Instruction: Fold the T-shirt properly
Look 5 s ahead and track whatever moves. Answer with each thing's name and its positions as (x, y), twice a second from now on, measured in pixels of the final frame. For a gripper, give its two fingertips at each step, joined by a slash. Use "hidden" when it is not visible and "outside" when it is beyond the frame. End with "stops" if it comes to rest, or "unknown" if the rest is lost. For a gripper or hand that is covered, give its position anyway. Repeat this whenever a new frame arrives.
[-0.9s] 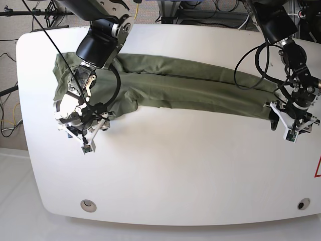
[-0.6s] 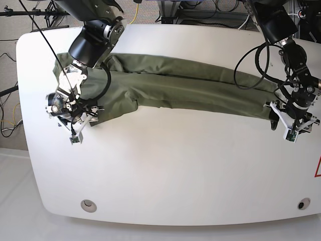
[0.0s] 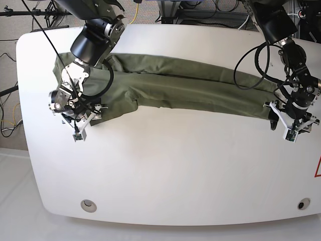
robot's right gripper: (100, 116)/(84, 117) (103, 118)/(90, 119) (95, 116)/(94, 116) (80, 116)/(79, 116) (79, 109)/(79, 109) (80, 90)/(79, 90) (79, 88)/(78, 88) (86, 86)/(68, 90) (89, 85)/(64, 92) (88, 92)/(62, 99) (83, 103)/(56, 109)

